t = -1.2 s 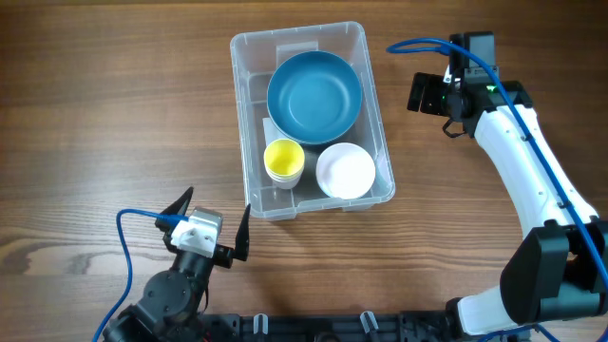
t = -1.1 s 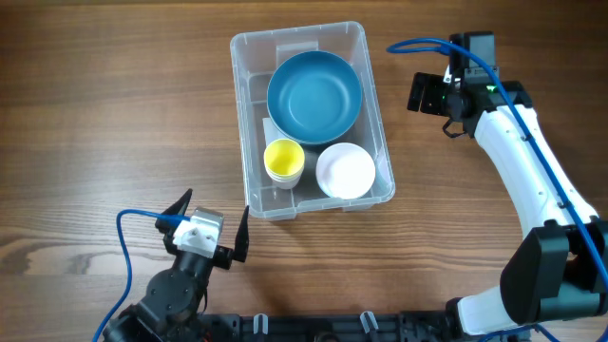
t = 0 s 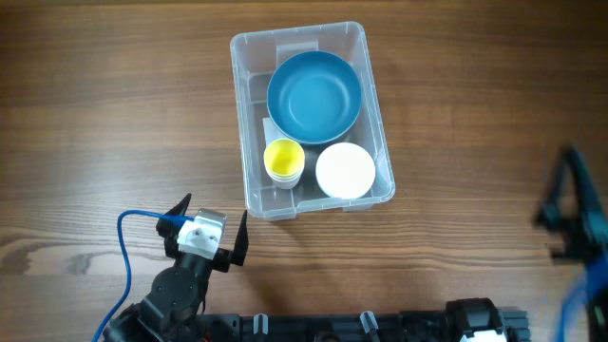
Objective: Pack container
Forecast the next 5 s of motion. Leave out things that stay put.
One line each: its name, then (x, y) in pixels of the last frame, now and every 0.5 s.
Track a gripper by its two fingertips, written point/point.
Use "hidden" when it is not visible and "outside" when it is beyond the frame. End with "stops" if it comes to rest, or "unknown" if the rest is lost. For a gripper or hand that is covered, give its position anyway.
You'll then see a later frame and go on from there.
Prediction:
robot's left gripper: (190, 195)/(242, 211) (190, 195)/(242, 211) (190, 195)/(242, 211) (190, 195)/(242, 211) (190, 195)/(242, 211) (190, 195)/(242, 211) (205, 190)/(256, 211) (219, 180)/(265, 214) (230, 184)/(271, 219) (191, 175)/(241, 192) (176, 179)/(227, 188)
robot's right gripper: (583, 154)/outside (580, 164)/outside (481, 159)/(532, 168) (450, 170)/(502, 173) (445, 173)/(496, 176) stops

